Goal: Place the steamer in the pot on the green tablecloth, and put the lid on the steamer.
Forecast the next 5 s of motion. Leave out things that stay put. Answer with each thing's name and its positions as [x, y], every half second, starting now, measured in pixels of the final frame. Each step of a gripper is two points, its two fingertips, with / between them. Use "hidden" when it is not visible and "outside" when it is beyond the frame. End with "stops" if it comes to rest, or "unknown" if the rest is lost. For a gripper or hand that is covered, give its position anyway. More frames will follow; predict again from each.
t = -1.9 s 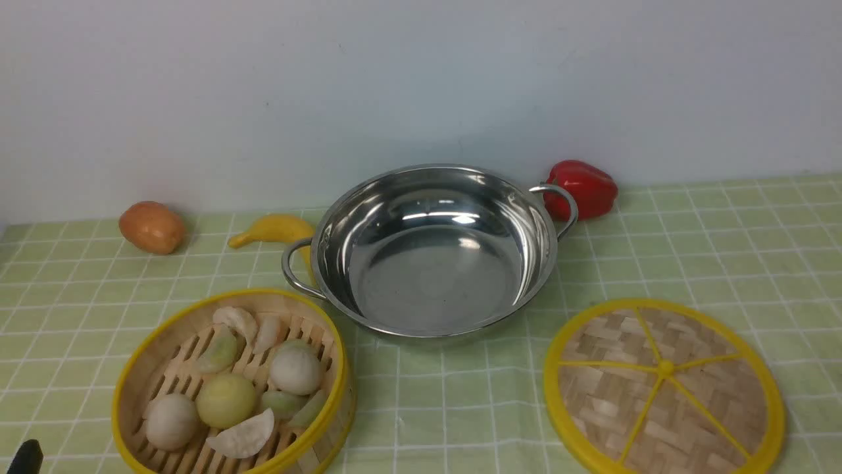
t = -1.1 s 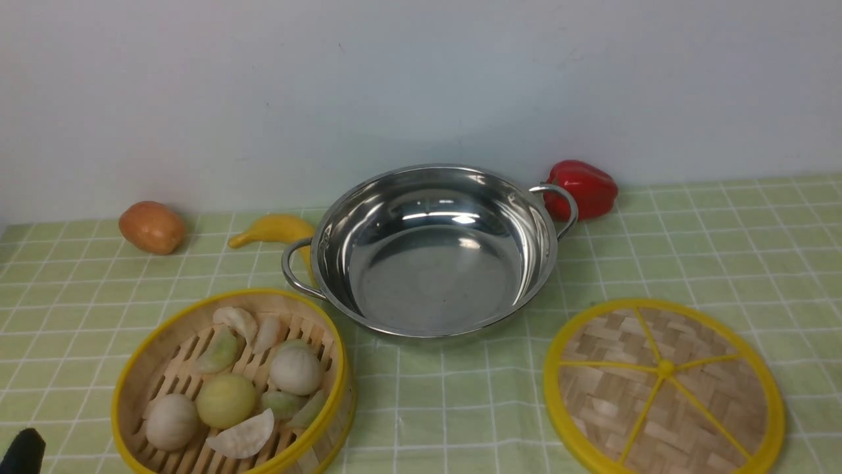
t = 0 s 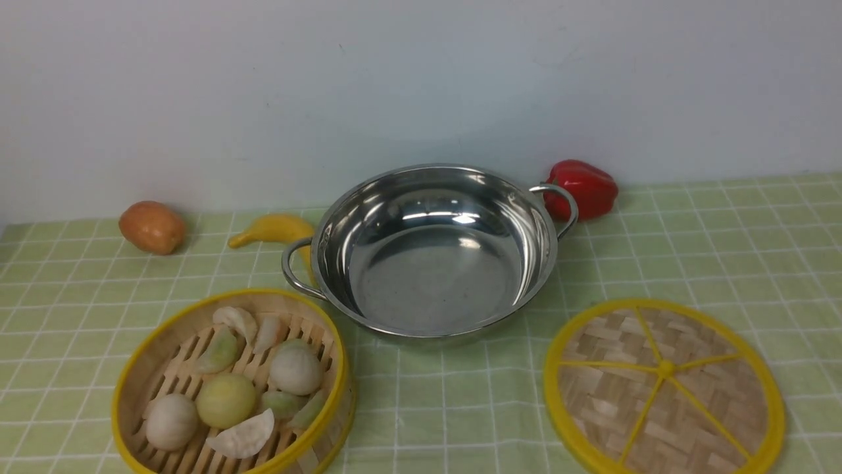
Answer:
bamboo steamer with dumplings: [234, 391] [234, 391] [233, 391] [232, 391] [229, 382] [112, 342] [312, 182] [429, 178] [421, 232] [432, 245] [433, 248]
robot's left gripper: outside [61, 323]/[95, 316] [86, 397]/[116, 391] [109, 401]/[132, 397] [122, 395]/[128, 394] outside [192, 175]/[199, 175] [332, 161]/[337, 161] [333, 207]/[338, 208] [345, 227]/[350, 227] [346, 232]/[351, 232]

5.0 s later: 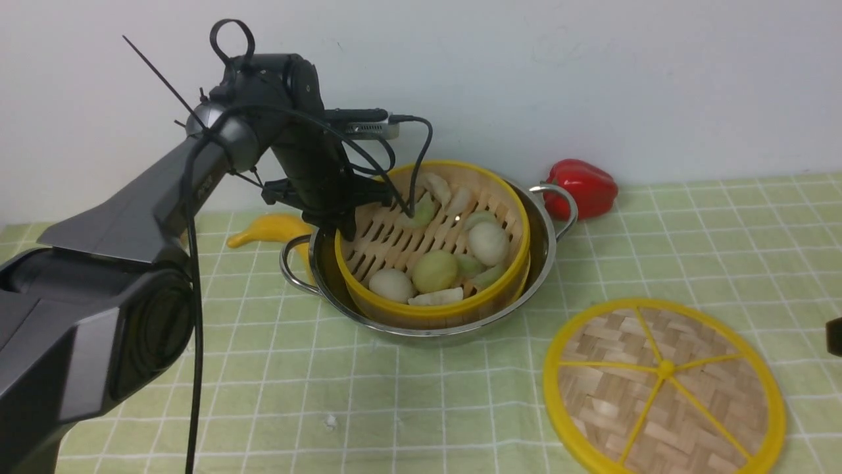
yellow-rimmed woven lid: [664, 390] [664, 390] [664, 390] [664, 390] [664, 390] [664, 390] [664, 390] [664, 390] [668, 377] [578, 244] [430, 197]
robot's left gripper: [346, 232]/[351, 232] [345, 230]/[360, 230] [330, 180]/[364, 179] outside outside [147, 311]/[147, 311] [158, 447]/[158, 447] [164, 446]/[164, 446] stops
robot's right gripper: outside [841, 345]/outside [840, 348]/outside [760, 294]/[785, 299] [667, 371]/[692, 367] [685, 330]/[713, 326] [664, 352]/[690, 349] [655, 369]/[676, 366] [686, 363]/[702, 358] [557, 199]/[572, 194] [433, 182]/[447, 176]

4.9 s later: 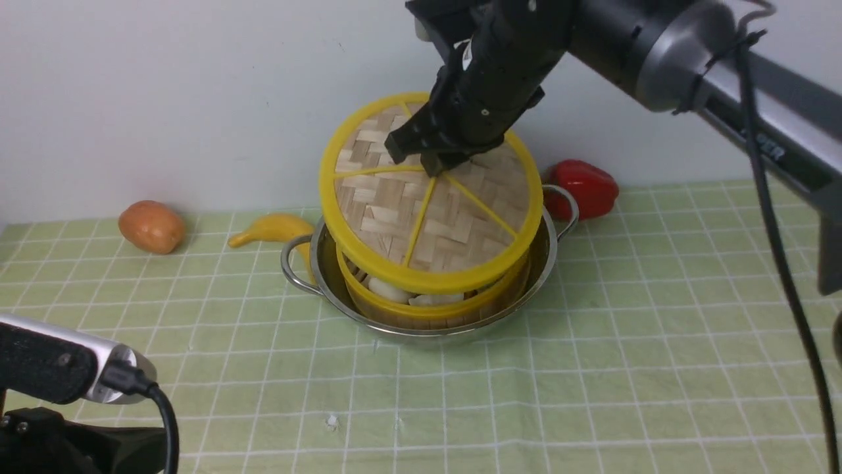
yellow-rimmed woven lid: [430, 194] [431, 212] [432, 230] stops
robot's left gripper: [165, 446]/[165, 446] [164, 446]/[165, 446] [164, 446]/[165, 446] [164, 446]/[165, 446] [164, 446]/[165, 446] [164, 446]/[165, 446] [160, 394]/[167, 396] [134, 286]/[150, 289] stops
robot's right gripper: [433, 163]/[448, 157] [437, 206]/[450, 200] [424, 202]/[436, 196] [417, 194]/[429, 188] [423, 206]/[435, 200] [422, 208]/[436, 200] [430, 117]/[481, 93] outside [635, 234]/[635, 233] [616, 296]/[618, 295] [756, 200]/[763, 197]

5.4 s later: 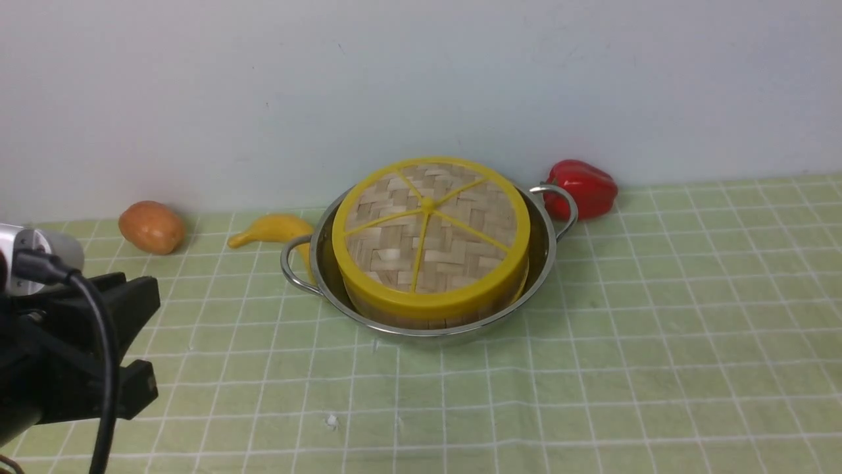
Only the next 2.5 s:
robot's left gripper: [129, 286]/[156, 291] [127, 286]/[158, 292] [126, 286]/[160, 293] outside/[32, 402] outside/[41, 473] outside/[41, 473]

